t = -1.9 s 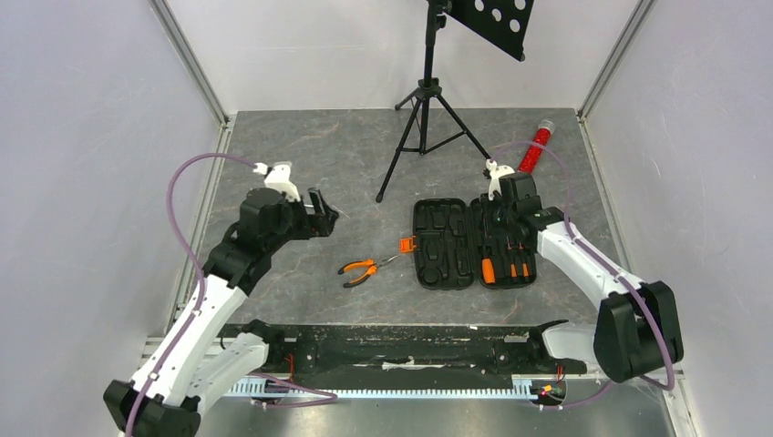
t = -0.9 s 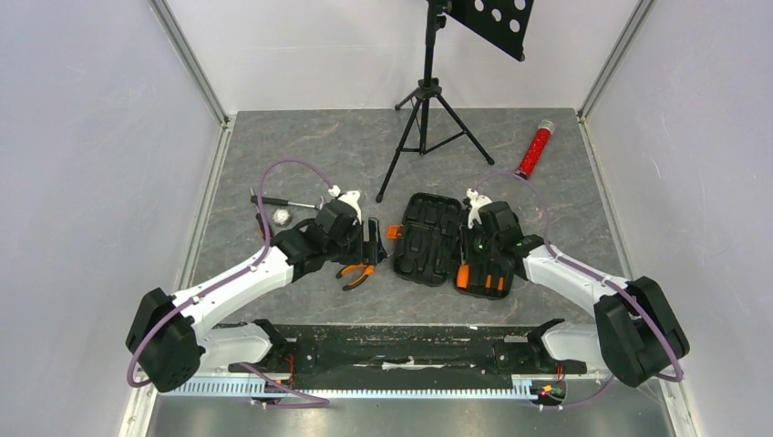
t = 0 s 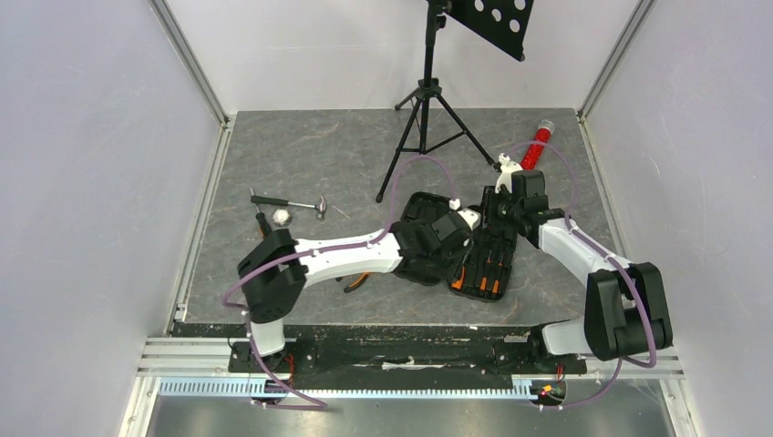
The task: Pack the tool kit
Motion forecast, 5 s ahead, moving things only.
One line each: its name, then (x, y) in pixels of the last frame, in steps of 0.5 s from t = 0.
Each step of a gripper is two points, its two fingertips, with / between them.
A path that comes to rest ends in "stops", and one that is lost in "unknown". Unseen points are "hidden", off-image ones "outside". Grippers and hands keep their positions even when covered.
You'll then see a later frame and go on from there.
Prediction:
robot's left gripper: (451, 272)/(459, 276) (462, 278)/(464, 279) (462, 282)/(462, 282) (463, 282)/(463, 282) (463, 283)/(463, 283) (461, 278)/(461, 278) (452, 269)/(460, 270) (393, 200)/(418, 199) (281, 189)/(311, 178) (262, 213)/(283, 196) (258, 226)/(274, 214)
robot's right gripper: (474, 218)/(480, 218) (470, 224)/(475, 224) (469, 228)/(472, 228) (469, 228)/(469, 228) (471, 228)/(471, 228) (470, 224)/(470, 224) (472, 221)/(481, 221) (466, 212)/(488, 208) (468, 246)/(498, 242) stops

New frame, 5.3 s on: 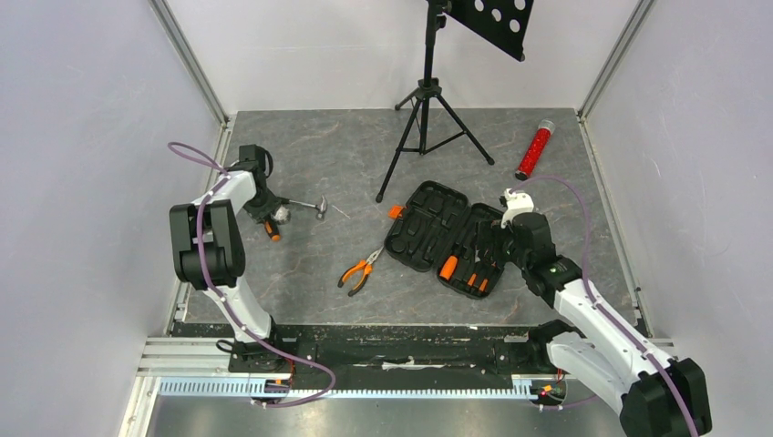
black and orange screwdriver: (266, 220) (273, 228) (273, 234) (273, 234) (259, 238) (253, 227) (289, 224) (347, 239) (404, 254) (413, 261) (415, 264)
small silvery-white ball: (281, 215) (290, 222) (298, 234) stops
robot's left gripper: (264, 222)/(272, 215) (274, 232)/(284, 226) (267, 243)/(285, 231) (269, 243)/(282, 233) (263, 244)/(267, 240) (237, 234)/(242, 230) (296, 193)/(302, 193) (355, 205)/(359, 211) (388, 243)/(387, 250) (392, 251)/(390, 257) (393, 253)/(391, 259)
robot's right gripper: (472, 242)/(503, 238) (471, 242)/(503, 238) (471, 242)/(502, 238) (470, 243)/(501, 238) (470, 243)/(501, 238) (470, 242)/(501, 237) (468, 239)/(500, 231) (459, 228)/(487, 213) (434, 227)/(453, 205) (405, 265)/(417, 248) (404, 269)/(404, 269)

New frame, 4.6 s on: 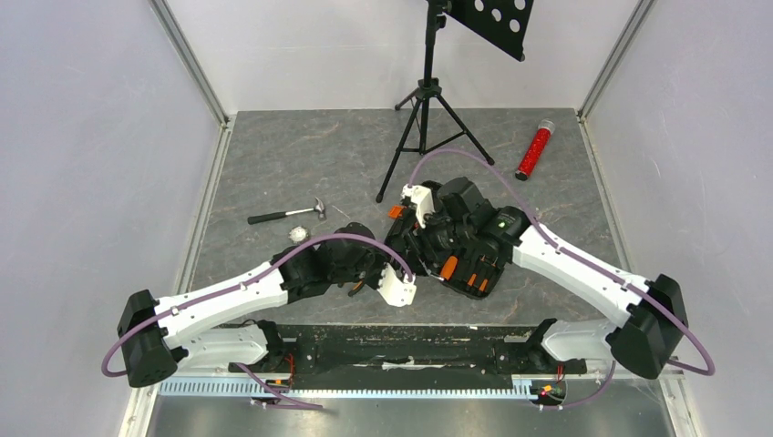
black and orange screwdriver: (413, 262) (415, 264) (436, 238) (452, 245) (468, 252) (476, 253) (477, 243) (480, 238) (480, 240) stops
robot's left gripper: (392, 252)/(390, 258) (393, 253)/(391, 259) (376, 211)/(382, 241) (326, 170)/(359, 191) (319, 167)/(353, 185) (319, 168)/(353, 186) (320, 170)/(353, 188) (337, 171)/(369, 191) (404, 214)/(428, 231) (441, 251)/(455, 263) (457, 260)/(464, 266)
robot's right gripper: (403, 270)/(413, 255) (405, 268)/(405, 268) (438, 251)/(438, 251) (468, 243)/(468, 243) (474, 252)/(474, 252) (476, 248)/(476, 248) (471, 240)/(480, 246) (491, 224)/(501, 227) (482, 229)/(489, 229) stops

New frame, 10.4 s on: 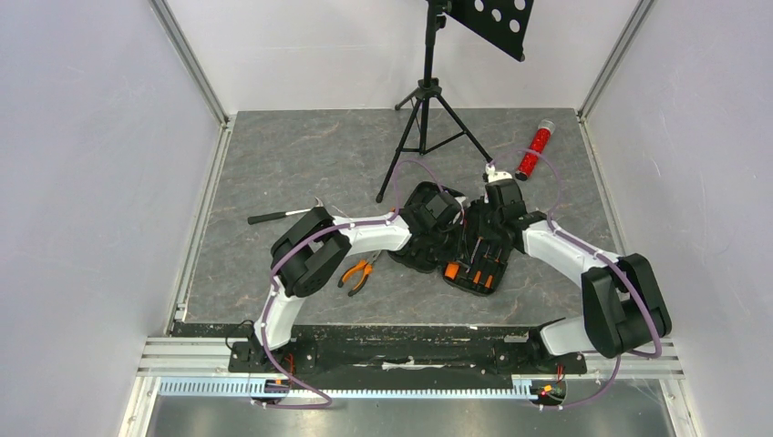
robot's left gripper: (467, 267)/(467, 267) (467, 266)/(467, 266) (467, 266)/(467, 266) (468, 266)/(468, 266) (467, 265)/(467, 265) (467, 264)/(467, 264) (467, 264)/(467, 264) (467, 264)/(467, 264) (465, 262)/(467, 263) (436, 215)/(460, 219) (336, 233)/(365, 232)
robot's right gripper: (480, 228)/(480, 228) (481, 244)/(481, 244) (477, 243)/(477, 243) (476, 245)/(476, 245) (477, 246)/(477, 246) (480, 229)/(483, 229) (478, 223)/(486, 224) (483, 223)/(483, 223) (481, 223)/(481, 223) (464, 195)/(482, 194) (428, 250)/(459, 240)

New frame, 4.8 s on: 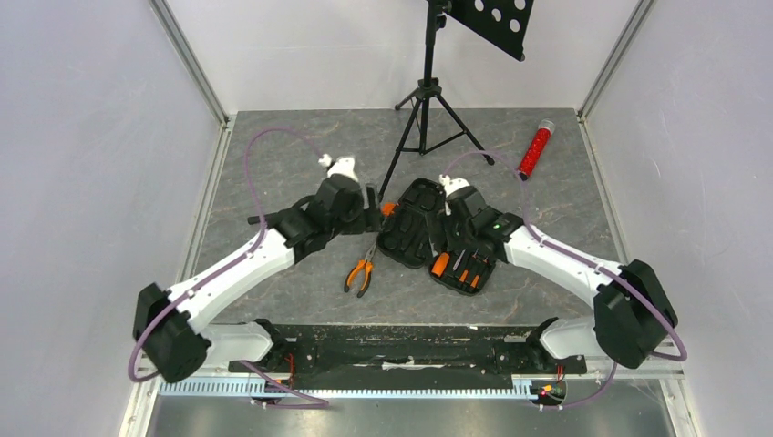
black tool case: (443, 237) (449, 236) (462, 235) (470, 234) stops
black and orange screwdriver: (471, 233) (476, 230) (488, 224) (494, 222) (494, 222) (494, 222) (494, 222) (494, 222) (494, 222) hidden hidden
orange-handled pliers: (361, 269) (361, 269) (361, 269) (361, 269) (364, 267) (388, 255) (421, 235) (431, 232) stops
robot's left gripper: (355, 218)/(383, 217) (325, 250)/(354, 249) (326, 255)/(354, 254) (337, 271)/(354, 273) (353, 280)/(354, 280) (372, 264)/(372, 264) (414, 244)/(414, 244) (423, 244)/(423, 244) (420, 245)/(423, 245) (416, 241)/(428, 241) (396, 231)/(416, 227)
robot's right gripper: (431, 244)/(461, 236) (426, 253)/(457, 242) (462, 258)/(495, 248) (465, 242)/(499, 233) (459, 244)/(493, 235) (461, 241)/(495, 233) (468, 238)/(502, 232) (470, 239)/(504, 234) (469, 239)/(503, 234) (461, 241)/(493, 236) (444, 243)/(457, 240)

